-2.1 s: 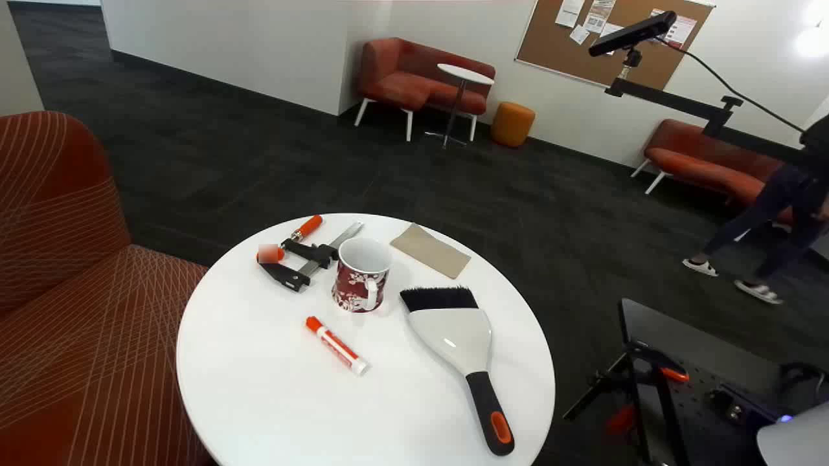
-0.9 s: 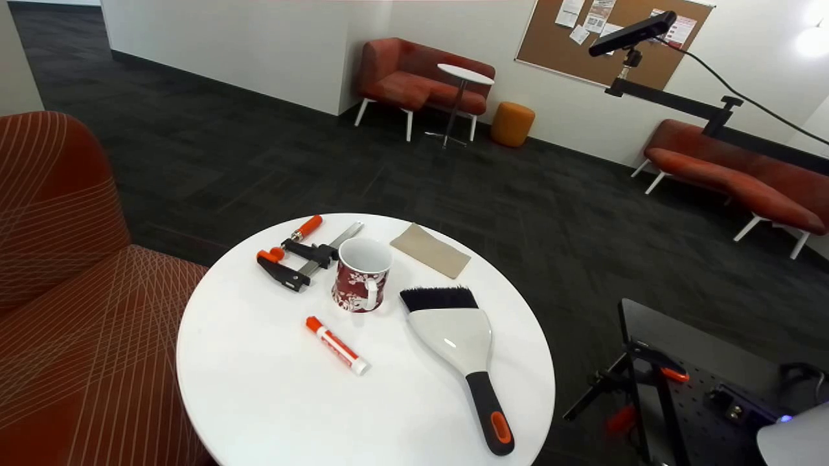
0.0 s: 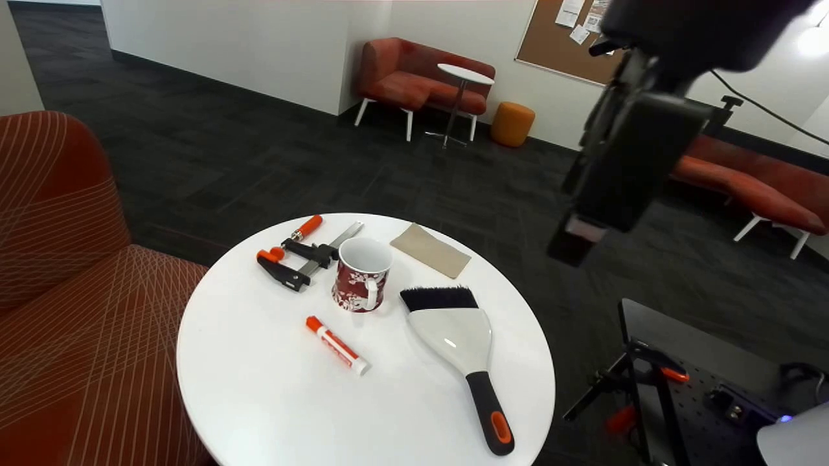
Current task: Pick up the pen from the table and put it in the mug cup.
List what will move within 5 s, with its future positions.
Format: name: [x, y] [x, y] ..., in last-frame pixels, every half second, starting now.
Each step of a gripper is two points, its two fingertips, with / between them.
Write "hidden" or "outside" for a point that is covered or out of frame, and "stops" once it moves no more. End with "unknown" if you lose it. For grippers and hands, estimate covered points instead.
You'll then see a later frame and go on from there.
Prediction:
gripper: [570, 195]/[563, 255] [458, 241]/[425, 287] [449, 251]/[415, 297] [430, 263]/[395, 308] [381, 278]/[344, 320] [348, 296]/[308, 340] [339, 308]/[299, 349] [335, 318]/[293, 359] [334, 319]/[293, 357] [326, 333]/[304, 353] [318, 339]/[309, 347]

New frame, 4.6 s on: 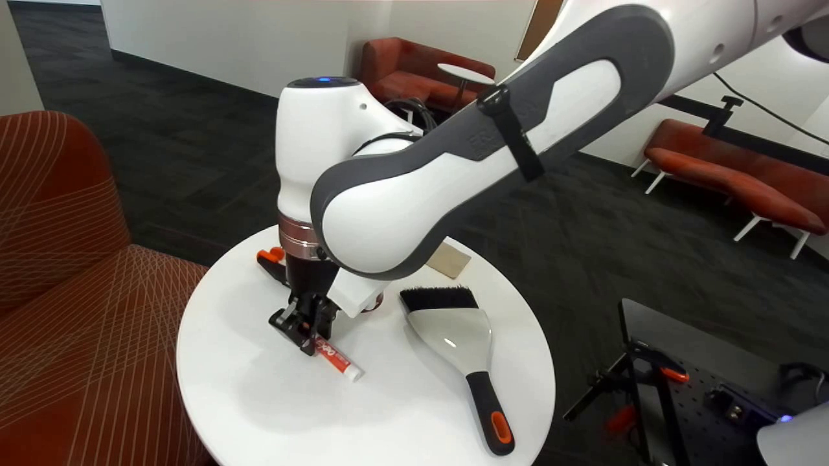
red and white marker pen: [330, 353] [329, 353] [332, 301] [341, 250] [364, 226] [362, 223] [358, 210] hidden hidden hidden hidden
gripper: [323, 335]/[307, 351] [315, 339]/[307, 347] [288, 299]/[277, 307] [328, 223]/[316, 228] [350, 206]/[338, 211] [350, 195]/[338, 200] [353, 180]/[340, 182] [354, 180]/[343, 180] [370, 195]/[358, 196] [373, 208]/[362, 209] [369, 226]/[359, 226]

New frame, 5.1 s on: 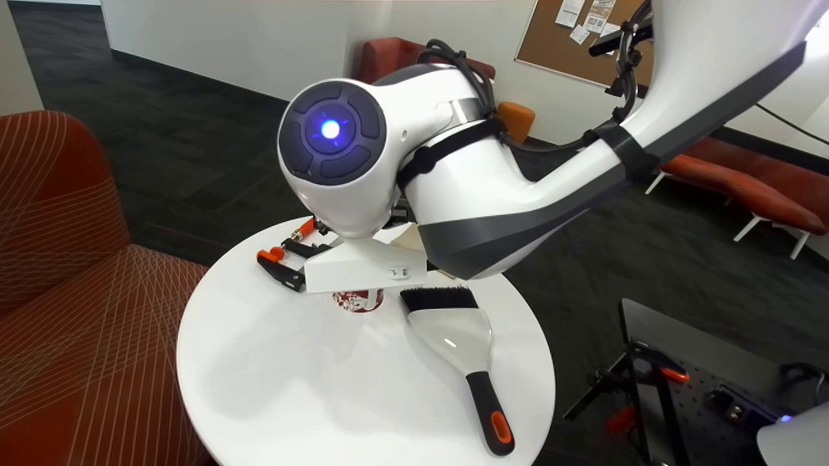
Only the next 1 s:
gripper: [368, 228]/[358, 229] [376, 230]/[339, 233] [382, 197]/[325, 196]

